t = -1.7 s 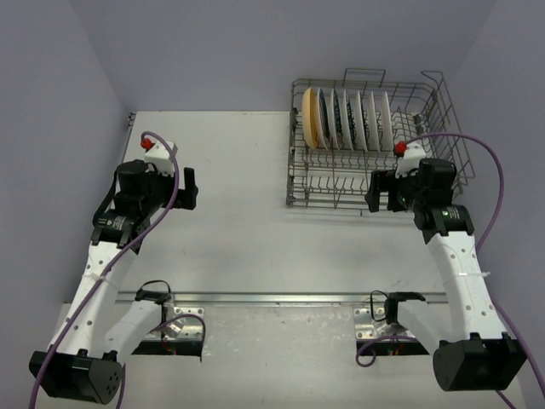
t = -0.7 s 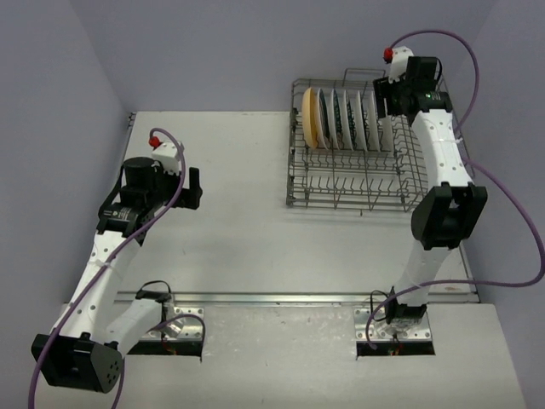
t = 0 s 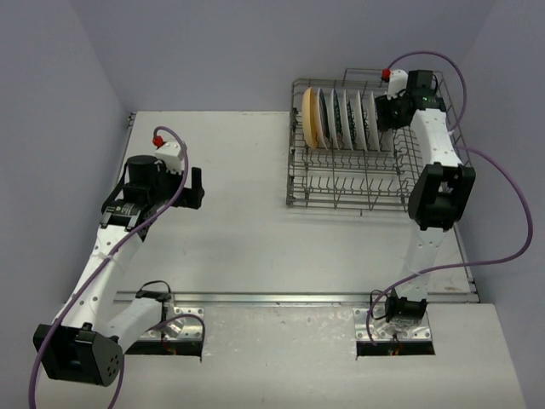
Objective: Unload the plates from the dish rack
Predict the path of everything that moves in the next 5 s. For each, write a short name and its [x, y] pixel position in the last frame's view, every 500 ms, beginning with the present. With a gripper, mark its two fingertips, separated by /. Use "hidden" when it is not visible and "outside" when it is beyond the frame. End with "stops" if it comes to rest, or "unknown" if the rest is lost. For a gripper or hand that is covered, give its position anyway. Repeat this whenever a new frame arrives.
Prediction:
white plate with green and red rim: [387, 121] [389, 120] [393, 116] [390, 96] [318, 115] [259, 161] [245, 170] [239, 164] [233, 154] [233, 161] [232, 162]
robot's left gripper: [174, 184]/[204, 193] [175, 184]/[205, 193] [176, 184]/[205, 193] [179, 180]/[208, 190] [181, 141]/[209, 152] [210, 163]/[224, 171] [219, 182]/[219, 182] [210, 155]/[210, 155] [215, 165]/[215, 165] [215, 167]/[218, 165] [190, 165]/[204, 160]
robot's right gripper: [379, 126]/[393, 122] [383, 127]/[383, 127] [390, 122]/[390, 122] [396, 108]/[396, 108] [312, 139]/[312, 139] [274, 178]/[273, 178] [266, 185]/[266, 184] [290, 183]/[289, 163] [343, 154]/[374, 131] [343, 176]/[374, 166] [354, 143]/[387, 139]

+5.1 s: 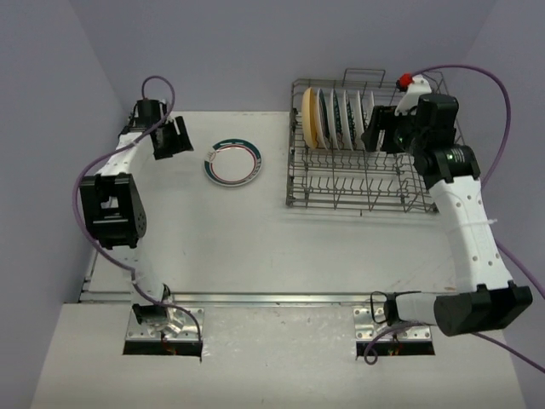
white plate with red characters: [373, 121] [373, 121] [373, 121] [373, 121] [375, 119] [382, 109] [371, 86] [319, 140] [268, 193] [250, 199] [229, 165]
robot's left gripper: [175, 153]/[192, 149] [156, 136]/[185, 137] [162, 149]/[190, 151] [165, 156]/[193, 157] [166, 156]/[193, 157] [166, 158]/[194, 157] [180, 146]/[205, 149] [202, 163]/[216, 168] [227, 189]/[239, 195] [231, 195]/[231, 195] [194, 156]/[194, 156]
robot's right gripper: [365, 135]/[390, 134] [376, 125]/[392, 125] [372, 123]/[386, 122] [365, 129]/[378, 129] [371, 126]/[372, 126] [377, 113]/[378, 113] [363, 116]/[364, 115] [305, 194]/[305, 193] [282, 208]/[281, 207] [284, 212]/[276, 205] [305, 206]/[302, 184]

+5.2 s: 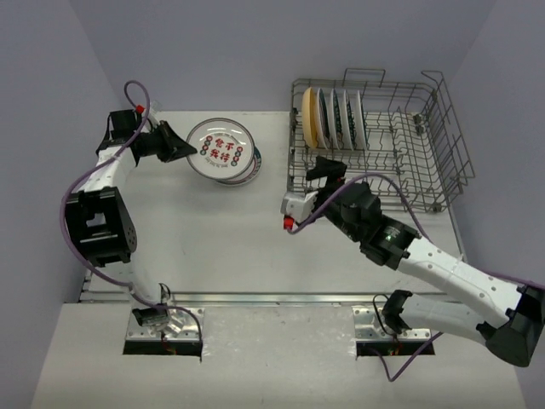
white plate with red characters: [221, 149] [232, 156] [233, 158] stops
white plate with green and red rim: [360, 120] [360, 120] [360, 120] [360, 120] [360, 120] [360, 120] [360, 120] [371, 107] [369, 96] [283, 170] [266, 205]
robot's left gripper: [197, 151]/[197, 151] [211, 156]/[211, 156] [200, 158]/[212, 153] [177, 118]/[205, 121] [170, 144]/[199, 147] [176, 147]/[204, 151] [176, 150]/[206, 152] [179, 150]/[208, 152] [190, 143]/[217, 146] [212, 162]/[226, 171] [214, 186]/[224, 191]
robot's right gripper: [308, 188]/[317, 158] [310, 166]/[337, 139] [321, 145]/[355, 126] [365, 121]/[392, 120] [358, 119]/[375, 118] [357, 122]/[370, 120] [358, 130]/[361, 129] [364, 119]/[365, 119] [364, 101]/[364, 100] [303, 205]/[303, 204] [291, 210]/[291, 210]

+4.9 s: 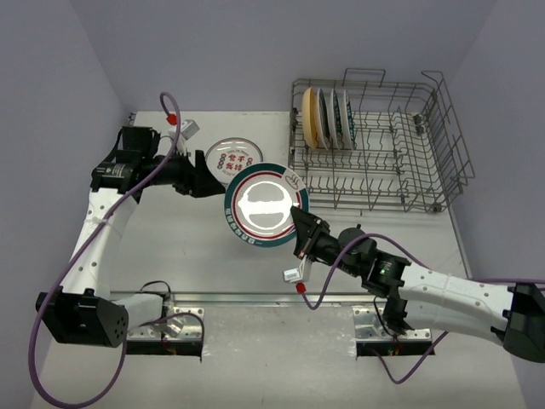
white plate with green and red rim: [267, 204] [263, 209] [255, 215] [252, 219] [247, 212] [221, 159] [222, 150] [226, 159] [231, 160] stops
robot's left gripper: [214, 184]/[224, 190] [216, 196]/[225, 202] [224, 204]/[225, 204] [225, 209]/[226, 210] [226, 209]/[227, 209] [196, 153]/[196, 153] [206, 157]/[206, 157] [206, 163]/[214, 157] [163, 115]/[195, 115] [162, 143]/[194, 146] [167, 146]/[199, 148]
robot's right gripper: [291, 210]/[291, 210] [287, 215]/[287, 214] [279, 218]/[279, 218] [277, 221]/[276, 221] [280, 221]/[271, 215] [290, 207]/[285, 186] [292, 172]/[310, 139] [299, 150]/[328, 125] [330, 118]/[362, 109] [337, 124]/[356, 120] [342, 123]/[356, 119]

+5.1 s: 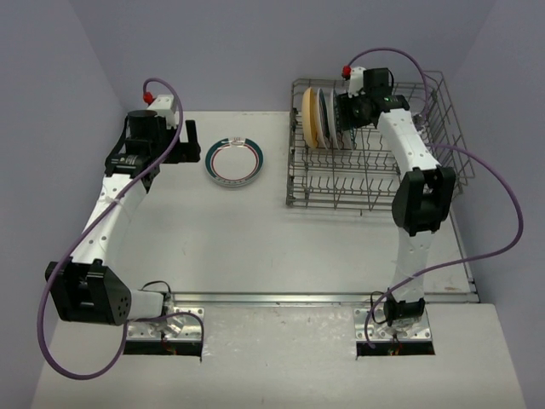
white plate with lettered green rim: [348, 119] [350, 116] [343, 105] [309, 120] [273, 203] [254, 199] [234, 169] [229, 160] [228, 158] [229, 158] [234, 158]
robot's left gripper: [168, 147]/[199, 149] [170, 149]/[200, 151] [173, 150]/[203, 151] [193, 145]/[212, 149] [215, 176]/[227, 185] [229, 201]/[231, 203] [213, 175]/[213, 175] [211, 163]/[211, 163] [211, 155]/[213, 154] [189, 156]/[208, 151] [159, 142]/[190, 145]
robot's right gripper: [342, 124]/[356, 120] [344, 128]/[346, 127] [357, 99]/[358, 99] [320, 157]/[321, 156] [295, 205]/[294, 204] [281, 212]/[280, 212] [296, 210]/[286, 201] [308, 211]/[299, 197] [311, 212]/[303, 194] [309, 134]/[330, 103] [322, 115]/[350, 99]

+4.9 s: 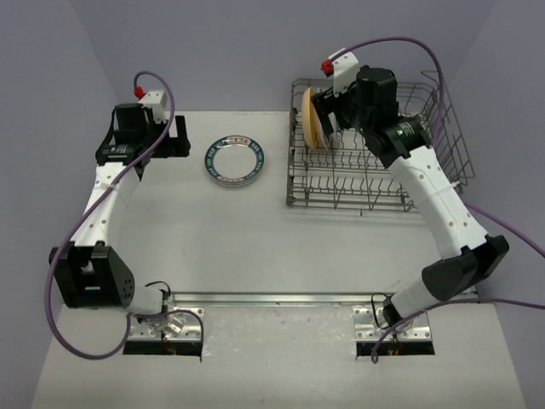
white plate with lettered green rim: [336, 118] [336, 118] [336, 118] [334, 118] [337, 97] [324, 73] [285, 188] [265, 220] [256, 210] [234, 150] [232, 157]
robot's left gripper: [161, 143]/[191, 145] [176, 146]/[207, 155] [175, 149]/[206, 157] [177, 151]/[208, 160] [182, 153]/[212, 160] [185, 149]/[212, 154] [211, 171]/[225, 182] [235, 204]/[241, 210] [229, 197]/[230, 197] [214, 153]/[214, 153] [207, 157]/[222, 149]
robot's right gripper: [322, 115]/[351, 98] [333, 123]/[354, 116] [326, 123]/[345, 116] [330, 129]/[338, 126] [335, 115]/[336, 115] [331, 105]/[332, 104] [304, 204]/[304, 203] [285, 217]/[285, 216] [293, 217]/[283, 211] [307, 207]/[307, 183] [310, 174]/[331, 144]

